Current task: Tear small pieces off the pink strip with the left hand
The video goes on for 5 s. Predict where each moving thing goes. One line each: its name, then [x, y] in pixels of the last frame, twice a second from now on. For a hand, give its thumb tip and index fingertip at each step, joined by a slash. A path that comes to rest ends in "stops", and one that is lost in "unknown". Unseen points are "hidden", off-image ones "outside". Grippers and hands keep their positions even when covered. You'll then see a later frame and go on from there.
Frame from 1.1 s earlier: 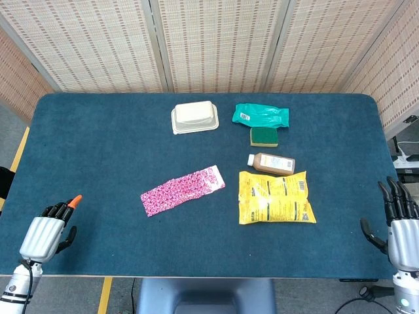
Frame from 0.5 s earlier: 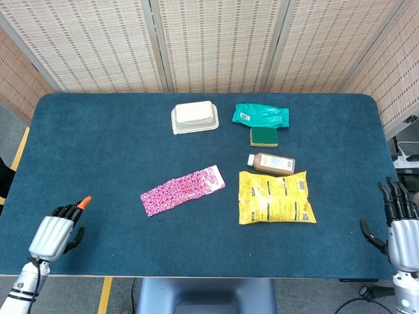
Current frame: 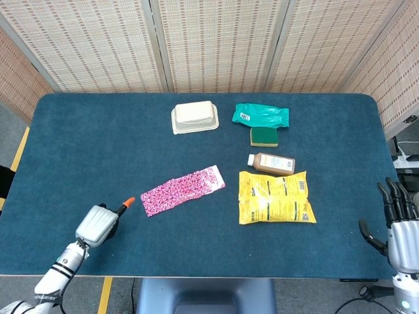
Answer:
pink patterned card: [151, 203] [151, 203] [148, 202] [132, 211] [108, 228] hidden [103, 231] stops
pink patterned card: [153, 201] [153, 201] [153, 201] [153, 201] [153, 201] [153, 201] [153, 201] [147, 200] [126, 194] [112, 190] [112, 190]
left robot hand: [117, 222]/[134, 198] [132, 223]/[151, 203] [135, 224]/[153, 204] [123, 229]/[137, 211] [105, 237]/[115, 223] [117, 228]/[134, 203] [138, 218]/[156, 198] [134, 217]/[148, 200] [117, 212]/[125, 195] [106, 206]/[115, 186] [108, 204]/[120, 180]
right robot hand: [361, 220]/[379, 184] [359, 220]/[378, 183] [360, 219]/[379, 182] [360, 219]/[378, 182] [358, 220]/[376, 183] [357, 220]/[375, 183] [358, 220]/[375, 183] [358, 220]/[375, 183] [358, 220]/[374, 183] [356, 219]/[372, 182] [355, 218]/[370, 181]

